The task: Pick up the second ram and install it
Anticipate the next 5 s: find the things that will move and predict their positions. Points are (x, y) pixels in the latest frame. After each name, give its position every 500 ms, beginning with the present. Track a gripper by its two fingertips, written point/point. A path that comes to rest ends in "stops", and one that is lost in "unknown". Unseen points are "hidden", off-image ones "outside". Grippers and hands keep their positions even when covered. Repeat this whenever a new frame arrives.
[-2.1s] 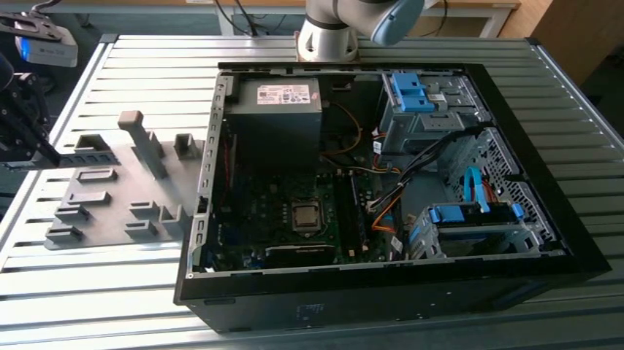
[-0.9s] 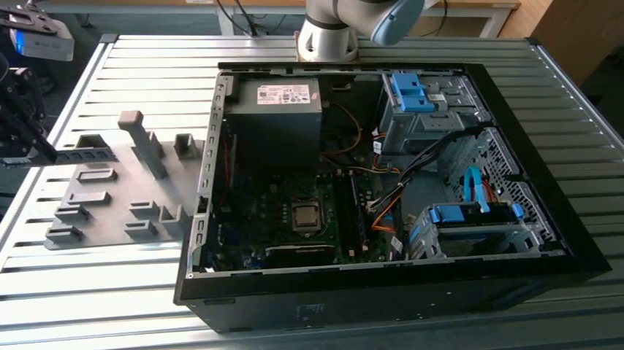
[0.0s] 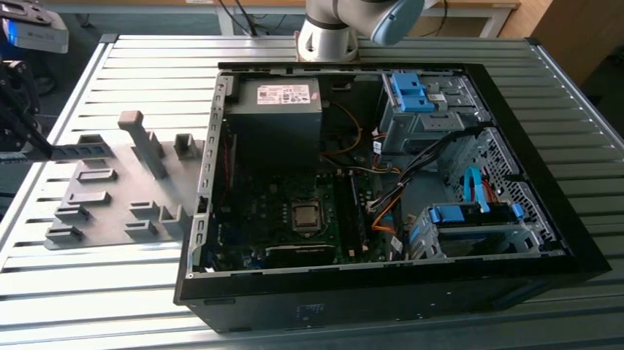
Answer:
RAM stick: (49, 153) (46, 150) (44, 148) (41, 145) (39, 143) (36, 140) (34, 138) (31, 136) (28, 132) (24, 129) (21, 126)
gripper: (52, 161)/(51, 164) (49, 159)/(48, 162) (47, 156)/(46, 159) (44, 154)/(43, 157) (42, 151)/(40, 154) (39, 149)/(38, 152) (37, 147)/(36, 150) (36, 146)/(35, 148) (34, 144)/(33, 147) (32, 142)/(31, 145) (28, 138)/(26, 141)

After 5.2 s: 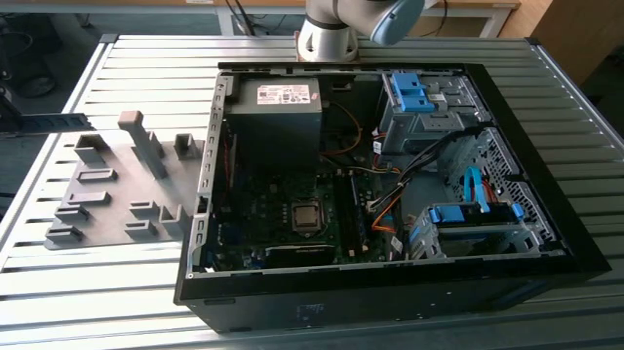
RAM stick: (19, 124) (13, 117) (9, 113) (11, 112) (13, 112) (14, 112) (17, 112) (19, 112) (21, 112) stops
gripper: (26, 136)/(24, 138) (19, 129)/(17, 132) (13, 124)/(12, 127) (13, 123)/(12, 126) (15, 123)/(13, 126) (18, 123)/(17, 126) (21, 123)/(20, 126) (24, 123)/(22, 126) (27, 123)/(26, 126) stops

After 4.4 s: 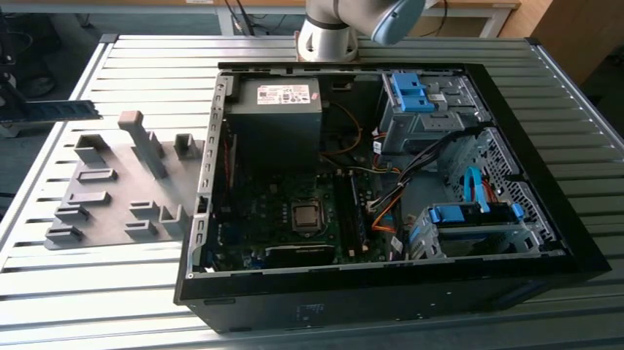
RAM stick: (23, 112) (25, 112) (27, 112) (29, 112) (31, 112) (33, 112) (35, 112) (37, 112) (39, 112) stops
gripper: (29, 123)/(27, 126) (30, 123)/(29, 126) (32, 123)/(31, 126) (34, 123)/(33, 126) (36, 123)/(34, 126) (37, 123)/(36, 126) (39, 123)/(38, 125) (41, 123)/(39, 125) stops

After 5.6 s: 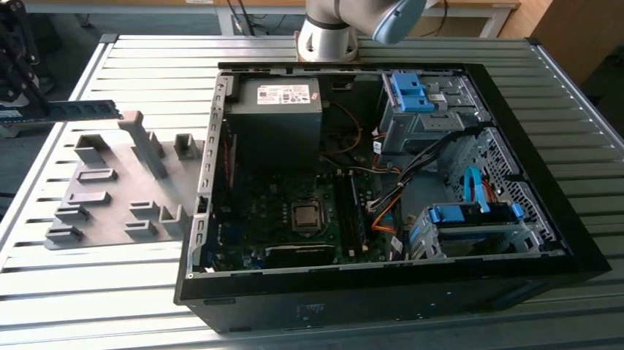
RAM stick: (47, 112) (50, 112) (52, 112) (55, 112) (59, 112) (61, 112) (64, 112) (66, 112) (69, 112) (72, 111) (75, 111)
gripper: (49, 122)/(48, 125) (52, 122)/(51, 125) (54, 122)/(53, 125) (57, 122)/(56, 125) (60, 122)/(59, 125) (63, 122)/(62, 125) (66, 122)/(65, 125) (68, 122)/(67, 125) (70, 122)/(69, 124) stops

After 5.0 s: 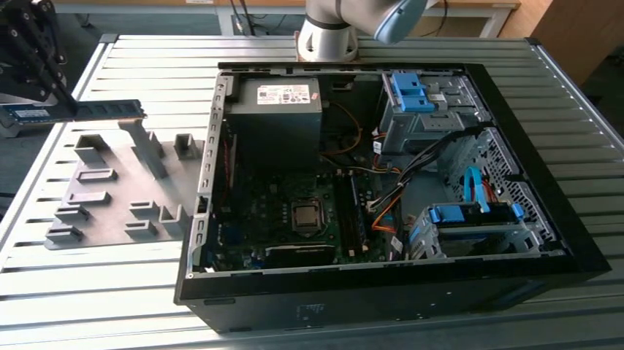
RAM stick: (75, 111) (80, 111) (86, 111) (91, 111) (96, 111) (101, 111) (105, 111) (109, 111) (113, 110) (118, 110) (124, 110)
gripper: (75, 121)/(74, 124) (79, 121)/(78, 124) (84, 121)/(83, 124) (89, 121)/(89, 124) (95, 121)/(94, 123) (100, 121)/(99, 123) (104, 120)/(103, 123) (107, 120)/(106, 123) (111, 120)/(110, 123) (116, 120)/(115, 123) (121, 120)/(120, 123)

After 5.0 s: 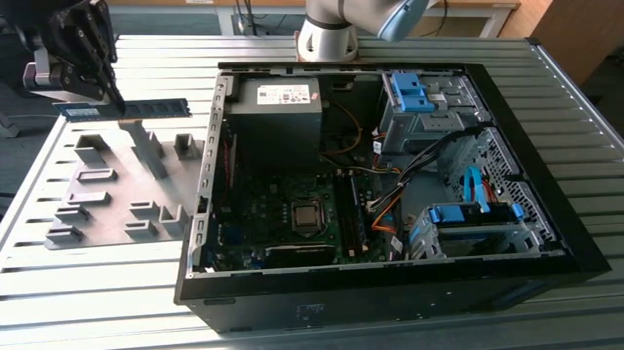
RAM stick: (124, 110) (127, 110) (132, 110) (137, 110) (147, 110) (157, 109) (169, 109) (186, 108) (203, 108) (220, 107) (237, 107)
gripper: (121, 120)/(120, 123) (125, 120)/(124, 122) (128, 120)/(128, 122) (133, 119)/(132, 122) (140, 119)/(140, 122) (151, 119)/(150, 121) (163, 118)/(163, 121) (177, 118)/(177, 121) (194, 117)/(193, 120) (210, 117)/(209, 119) (228, 116)/(228, 119)

